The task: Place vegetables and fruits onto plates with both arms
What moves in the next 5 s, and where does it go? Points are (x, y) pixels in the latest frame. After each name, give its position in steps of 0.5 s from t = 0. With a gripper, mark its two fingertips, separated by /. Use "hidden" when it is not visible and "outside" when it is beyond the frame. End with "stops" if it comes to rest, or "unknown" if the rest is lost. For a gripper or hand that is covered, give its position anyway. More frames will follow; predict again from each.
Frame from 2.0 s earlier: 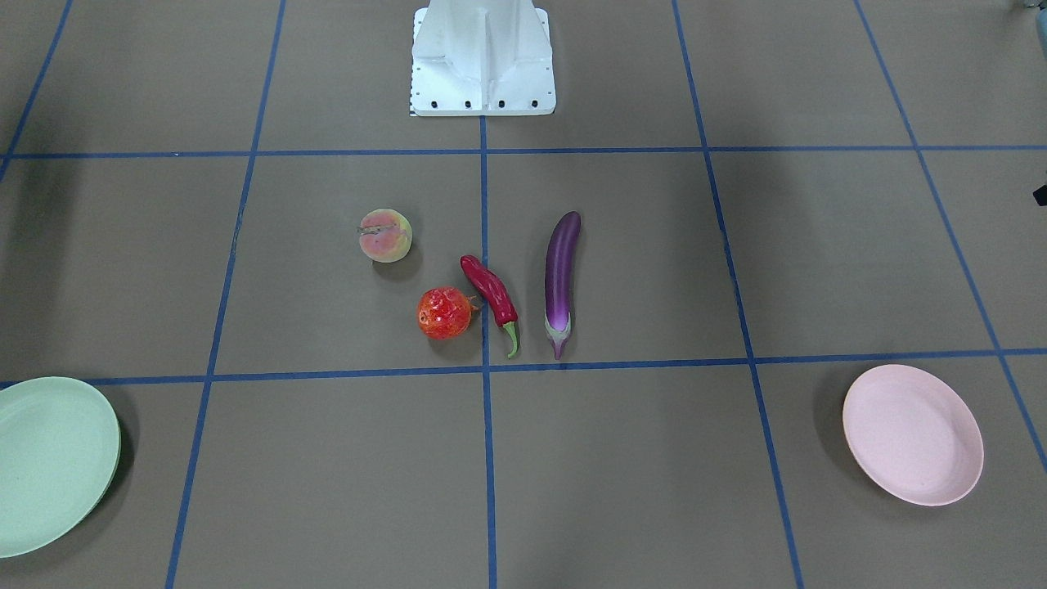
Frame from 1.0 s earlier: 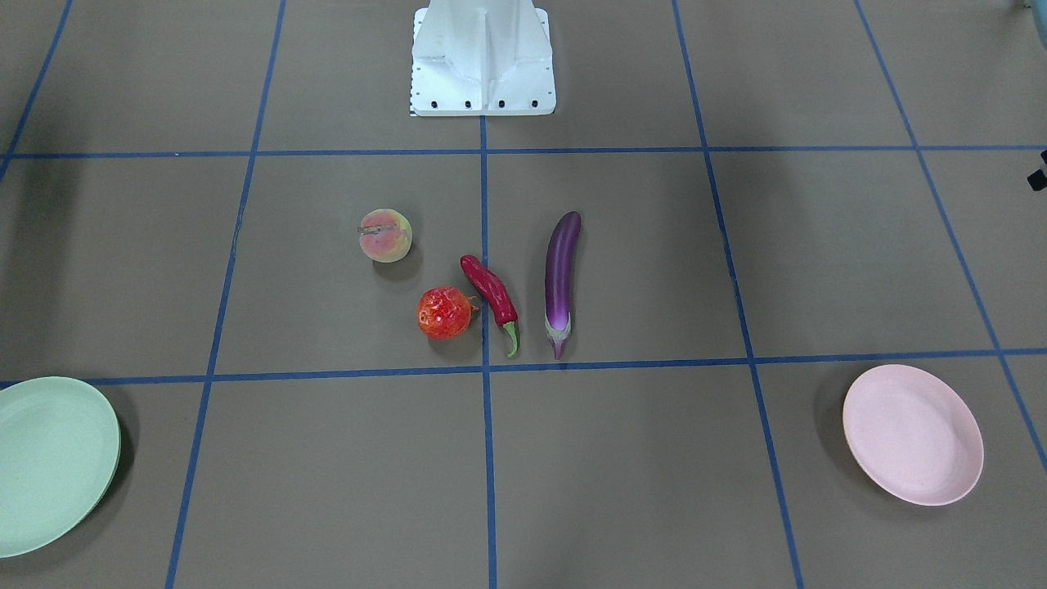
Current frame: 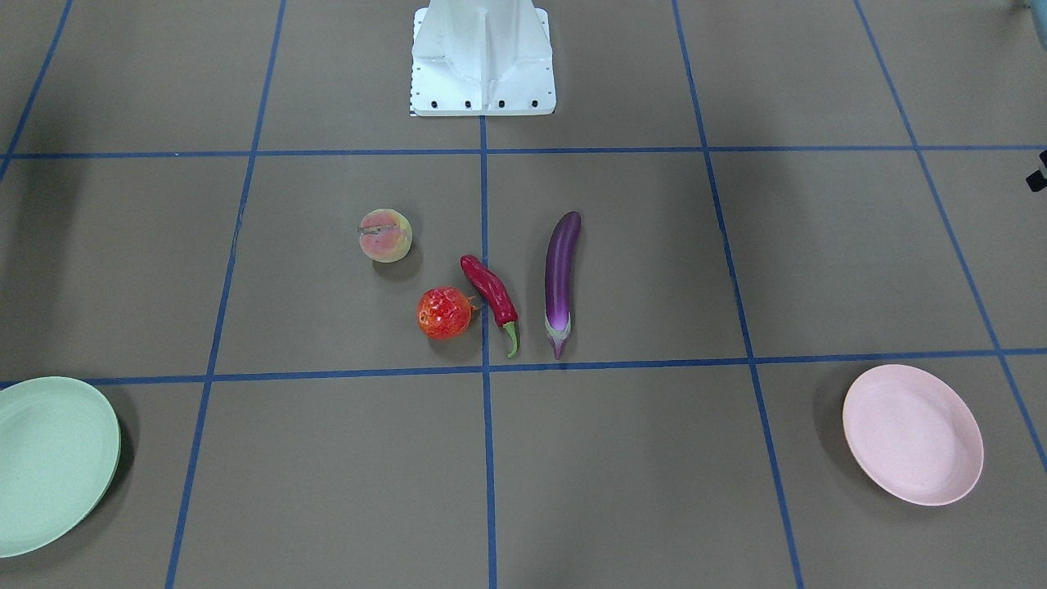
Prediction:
peach: (384, 236) (384, 236) (384, 236) (384, 236) (384, 236) (384, 236) (384, 236) (386, 237) (387, 239) (389, 240) (337, 275)
robot's left gripper: outside/(1033, 187) outside/(1016, 187) outside/(1010, 187) outside/(1002, 189) outside/(999, 191) outside/(995, 191) outside/(994, 192) outside/(994, 192) outside/(993, 192) (1007, 203)/(952, 203) (919, 221)/(865, 221)
robot's right gripper: outside outside (26, 229)/outside (197, 253)/(139, 264) (360, 241)/(306, 243) (403, 232)/(351, 230) (405, 234)/(354, 229) (413, 232)/(363, 226) (420, 238)/(370, 231) (417, 243)/(372, 236) (373, 271)/(330, 263)

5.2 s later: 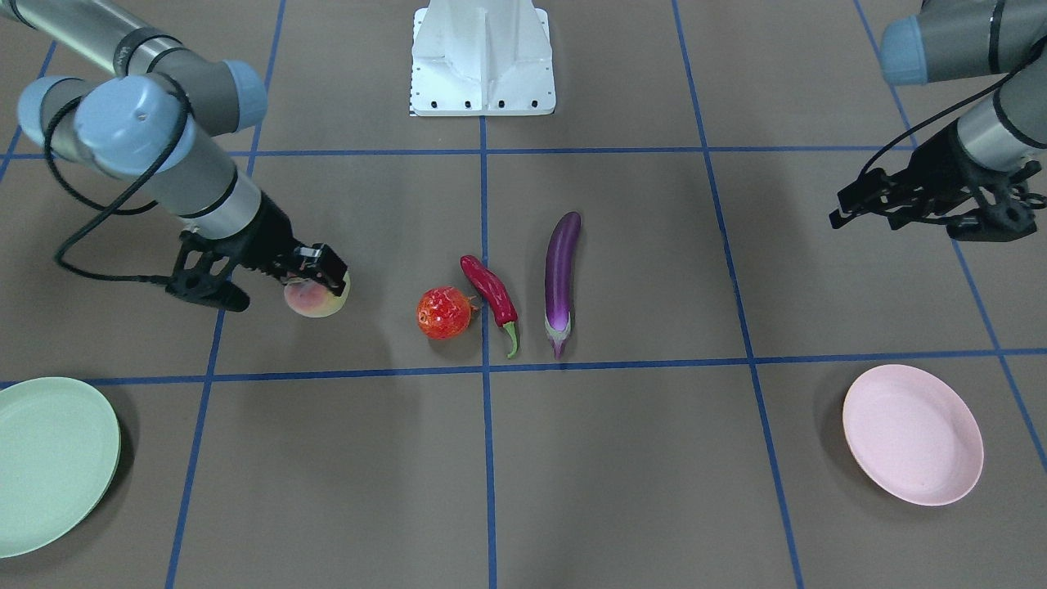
peach: (316, 290) (164, 367) (54, 420) (27, 423) (1, 427) stops
purple eggplant: (561, 281) (561, 281) (561, 281) (561, 281) (561, 281) (561, 281) (561, 281) (585, 284) (686, 323) (833, 385) (945, 431)
robot's left gripper: (881, 227)/(826, 224) (759, 240)/(701, 233) (633, 262)/(574, 253) (583, 273)/(527, 264) (579, 284)/(523, 276) (584, 286)/(529, 279) (572, 283)/(535, 279) (573, 282)/(549, 280) (686, 289)/(660, 292) (853, 382)/(831, 392) (956, 430)/(936, 442)
robot's right gripper: (334, 295)/(289, 287) (196, 379)/(145, 372) (62, 425)/(4, 424) (14, 434)/outside (14, 430)/outside (25, 426)/outside (20, 426)/outside (58, 406)/outside (202, 348)/(139, 352) (314, 290)/(255, 294) (362, 267)/(305, 271)

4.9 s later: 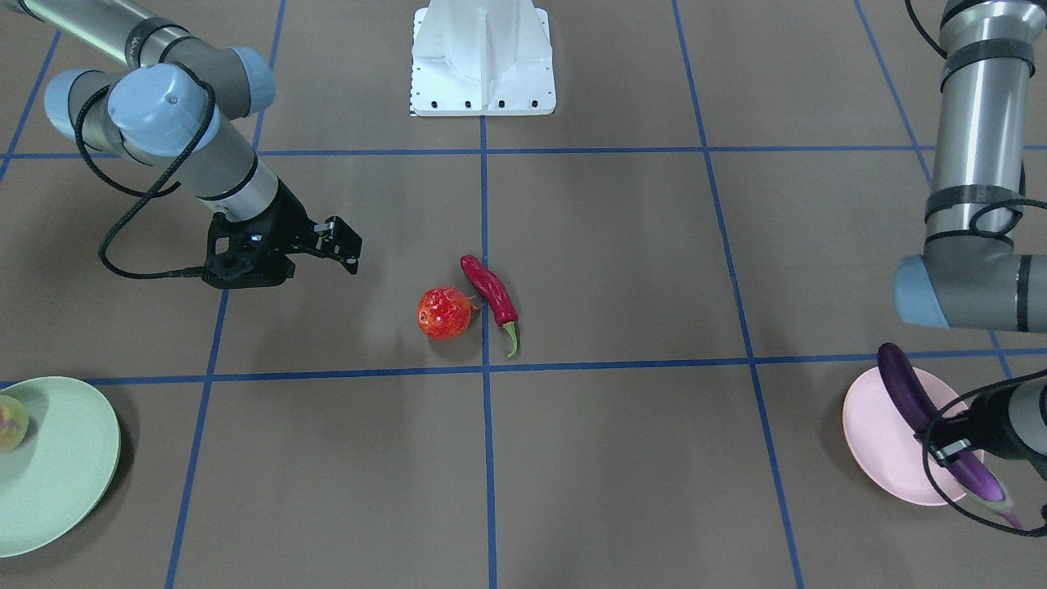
red pomegranate: (445, 313) (445, 313) (445, 313) (445, 313) (445, 313) (445, 313) (442, 316) (434, 329) (426, 341) (279, 411) (95, 491)
purple eggplant: (939, 430) (961, 432) (956, 438) (936, 448) stops
robot's left gripper: (937, 428)/(916, 440) (970, 428)/(950, 440) (974, 429)/(937, 449) (981, 429)/(926, 457) (975, 423)/(918, 453) (972, 423)/(915, 453) (971, 418)/(914, 447) (917, 399)/(860, 429) (748, 338)/(692, 363) (615, 291)/(557, 312) (542, 285)/(487, 307)
robot's right gripper: (354, 270)/(297, 274) (371, 264)/(315, 268) (396, 265)/(340, 266) (436, 286)/(384, 281) (463, 305)/(415, 297) (469, 309)/(421, 300) (473, 316)/(426, 306) (478, 321)/(435, 311) (454, 339)/(415, 329) (322, 418)/(279, 404) (115, 508)/(61, 491)

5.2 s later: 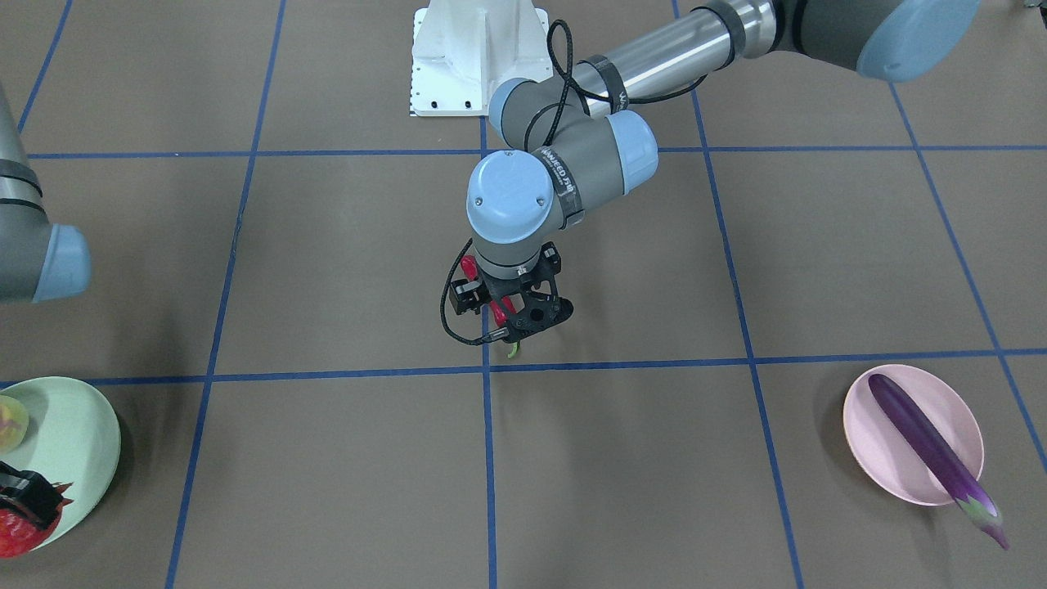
red pomegranate: (23, 522) (5, 496) (8, 488) (12, 480) (15, 475) stops
red chili pepper: (492, 299) (492, 299) (492, 299) (492, 298) (516, 315) (552, 343) (749, 418) (801, 430) (847, 440) (894, 449) (896, 450)
robot's left gripper: (532, 286)/(477, 308) (523, 283)/(470, 305) (523, 280)/(471, 301) (516, 283)/(482, 297) (503, 288)/(485, 295) (559, 328)/(538, 338) (751, 405)/(730, 416) (908, 449)/(889, 463) (933, 450)/(916, 463) (907, 438)/(888, 451) (902, 424)/(852, 457)
robot's right gripper: (55, 517)/outside (26, 493)/outside (43, 475)/outside (46, 472)/outside (34, 467)/outside (81, 440)/(14, 433) (145, 378)/(82, 378) (173, 330)/(113, 332) (185, 313)/(126, 317) (187, 312)/(128, 316) (194, 306)/(134, 312)

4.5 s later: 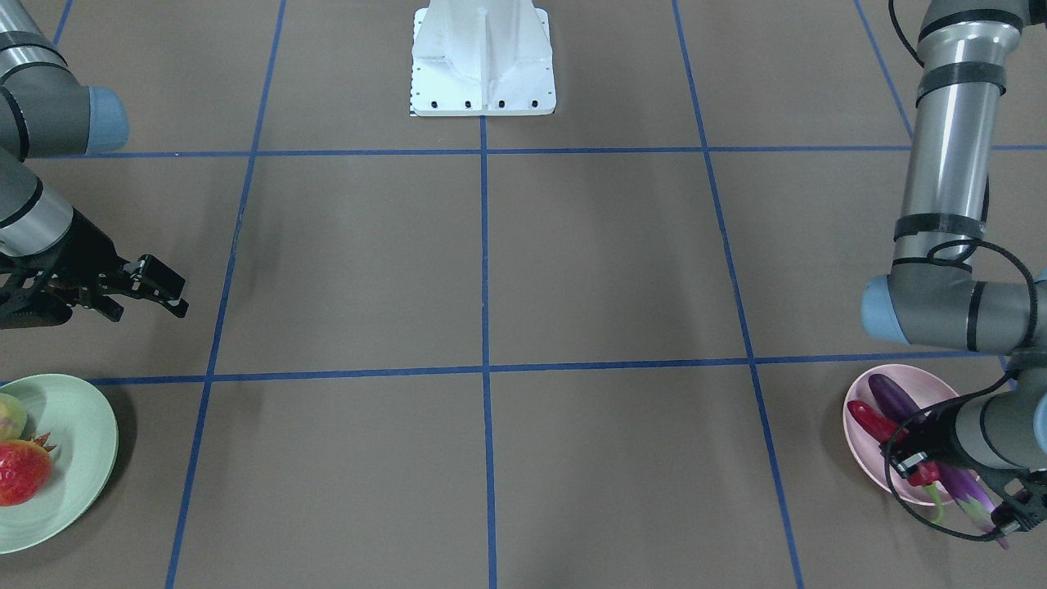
robot's left gripper: (907, 437)/(886, 451) (901, 423)/(851, 455) (888, 349)/(833, 374) (913, 273)/(854, 281) (1000, 245)/(937, 245) outside/(994, 217) outside/(1039, 205) outside outside outside outside
robot's right gripper: (188, 312)/(128, 316) (194, 306)/(134, 312) (176, 293)/(115, 299) (102, 286)/(41, 291) outside outside outside outside stops

